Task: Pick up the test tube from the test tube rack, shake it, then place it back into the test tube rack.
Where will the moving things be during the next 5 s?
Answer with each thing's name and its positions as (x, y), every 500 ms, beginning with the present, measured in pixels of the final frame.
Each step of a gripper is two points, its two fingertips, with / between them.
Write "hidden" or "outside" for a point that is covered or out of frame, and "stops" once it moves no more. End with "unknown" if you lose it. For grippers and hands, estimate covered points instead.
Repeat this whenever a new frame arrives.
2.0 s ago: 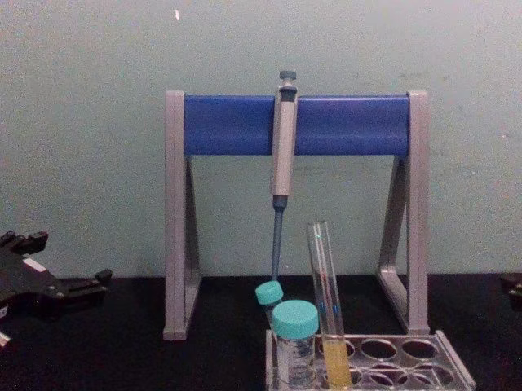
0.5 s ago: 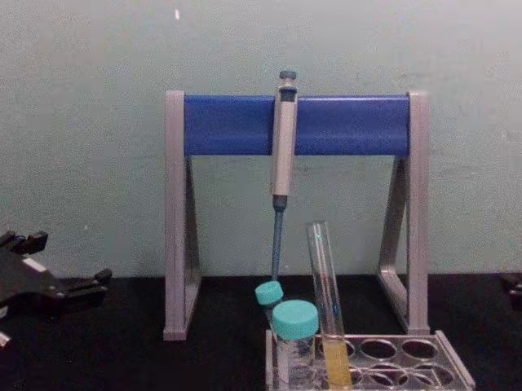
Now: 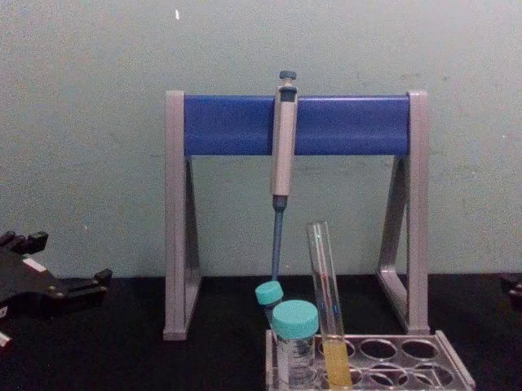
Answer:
robot's right gripper: (508, 280)/outside (510, 282)/outside (494, 314)/outside (420, 311)/(467, 277) (344, 289)/(392, 257) (303, 281)/(354, 255) (291, 295)/(343, 270) (291, 295)/(343, 270) (299, 290)/(334, 274) (313, 284)/(325, 278) (314, 284)/(326, 278)

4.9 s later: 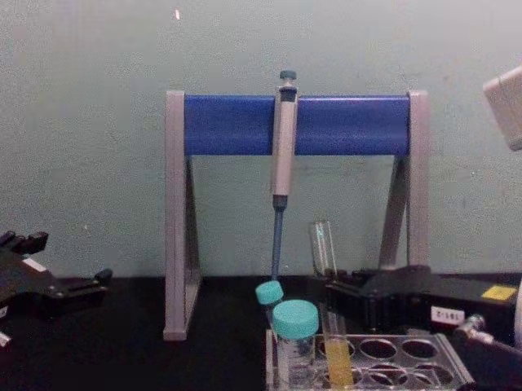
glass test tube with yellow liquid: (333, 315) (337, 288) (345, 220) (350, 168) (349, 162) (357, 180) (367, 196) (382, 202) (397, 207) (377, 192) (375, 184)
robot's right gripper: (313, 284)/(326, 278) (320, 250)/(333, 244) (334, 176)/(346, 171) (335, 122)/(348, 118) (336, 117)/(349, 114) (395, 139)/(408, 135) (336, 140)/(349, 136) (351, 129)/(364, 127) (396, 156)/(409, 153) (333, 142)/(346, 139) (359, 137)/(372, 135)

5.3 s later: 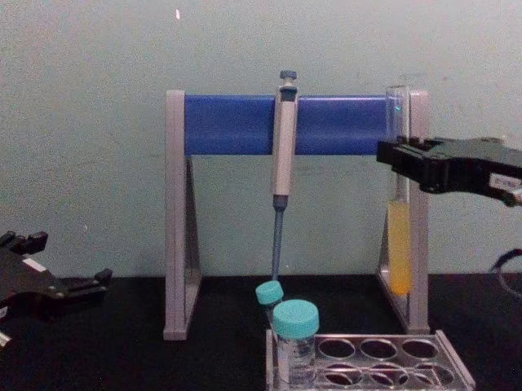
glass test tube with yellow liquid: (399, 190) (377, 178) (356, 167) (361, 166) (367, 162) (364, 196) (359, 239) (356, 260) (351, 277) (342, 295) (339, 309)
robot's right gripper: (385, 148)/(398, 144) (347, 142)/(360, 139) (346, 123)/(360, 121) (353, 122)/(366, 120) (357, 116)/(370, 113) (357, 148)/(369, 143) (346, 189)/(359, 184) (343, 212)/(356, 206) (341, 227)/(353, 221) (326, 259)/(339, 252) (324, 276)/(336, 269)

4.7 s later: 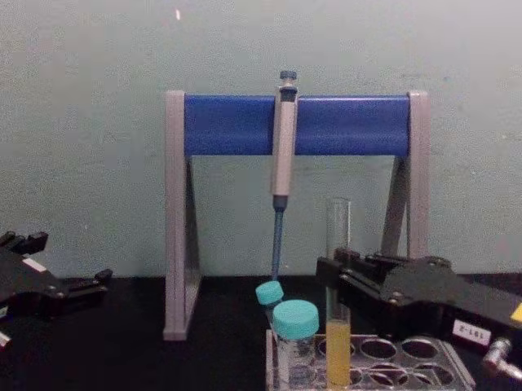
glass test tube with yellow liquid: (338, 303) (340, 313) (343, 317) (337, 317) (332, 316) stops
robot's right gripper: (324, 266)/(336, 258) (326, 281)/(338, 273) (328, 288)/(340, 281) (329, 290)/(341, 282) (316, 295)/(347, 276) (306, 303)/(359, 270) (308, 230)/(362, 201) (428, 191)/(498, 174) (454, 284)/outside (457, 306)/outside (456, 303)/outside

